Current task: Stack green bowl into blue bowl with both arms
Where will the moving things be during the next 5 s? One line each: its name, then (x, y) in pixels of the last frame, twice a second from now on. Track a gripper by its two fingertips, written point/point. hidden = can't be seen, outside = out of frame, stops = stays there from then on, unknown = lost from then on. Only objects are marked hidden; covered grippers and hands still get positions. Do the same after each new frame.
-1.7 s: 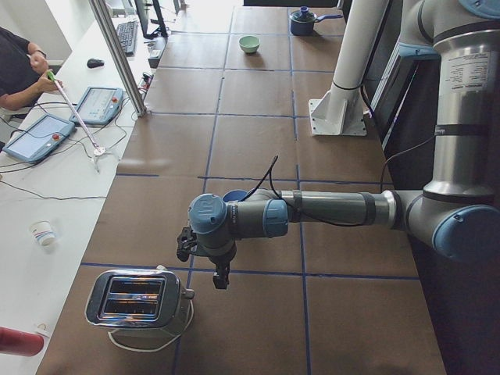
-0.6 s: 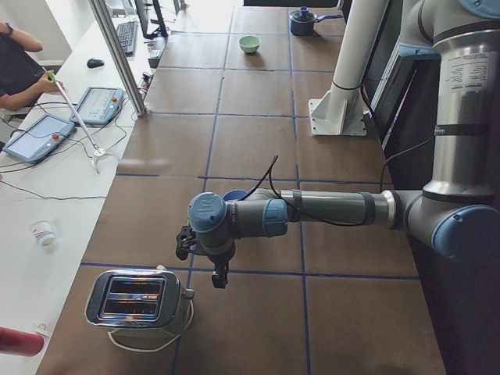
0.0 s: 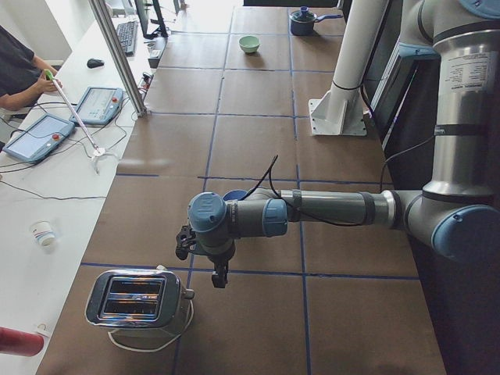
blue bowl: (237, 205) (237, 205) (237, 205) (237, 205) (237, 205) (237, 202) (232, 181) (227, 160) (228, 138) (242, 114) (249, 105)
left gripper: (220, 288)/(221, 282) (218, 269)/(219, 264) (216, 250)/(218, 245) (222, 240)/(223, 235) (230, 234)/(231, 227) (237, 225)/(238, 218) (234, 201)/(235, 195) (232, 177)/(233, 172) (234, 152)/(236, 149) (250, 125)/(253, 122) (256, 115)/(260, 112)

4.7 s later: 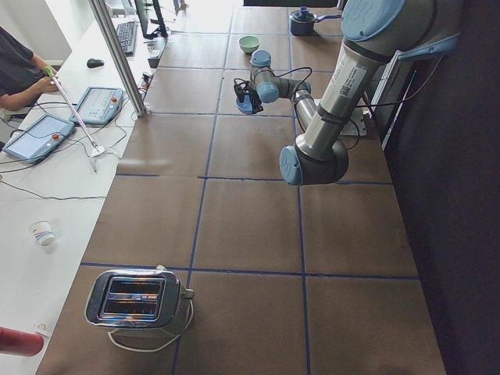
green bowl: (249, 45) (249, 45) (249, 45) hidden hidden hidden hidden hidden (229, 45) (235, 60) (243, 81)
left gripper: (256, 113)/(260, 110) (256, 116)/(260, 113) (256, 119)/(259, 115) (254, 118)/(256, 113) (250, 116)/(252, 110) (247, 115)/(249, 109) (246, 116)/(248, 111) (242, 128)/(244, 122) (233, 154)/(234, 146) (221, 175)/(221, 168) (209, 194)/(208, 188)
right gripper: outside outside outside outside outside (252, 29)/(252, 27) (252, 36)/(252, 33) (246, 40)/(247, 37) (234, 42)/(235, 39) (236, 57)/(237, 55) (243, 79)/(245, 76)

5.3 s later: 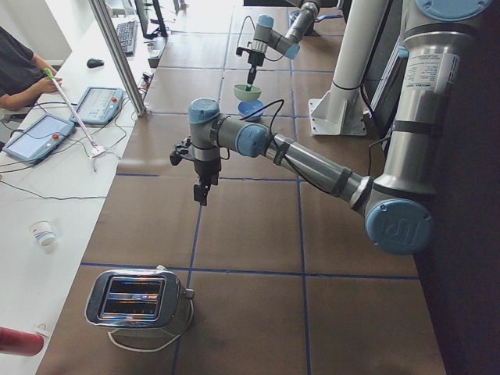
green bowl: (248, 93) (249, 97) (250, 101) stops
left gripper: (202, 205)/(200, 199) (200, 213)/(198, 207) (198, 220)/(196, 214) (195, 229)/(193, 224) (190, 252)/(187, 248) (203, 277)/(203, 271) (216, 301)/(219, 295) stops
right gripper: (248, 91)/(249, 88) (247, 89)/(249, 86) (246, 87)/(249, 83) (244, 81)/(247, 78) (235, 55)/(236, 52) (241, 37)/(242, 34) (247, 19)/(248, 16) (250, 9)/(250, 8) outside outside outside

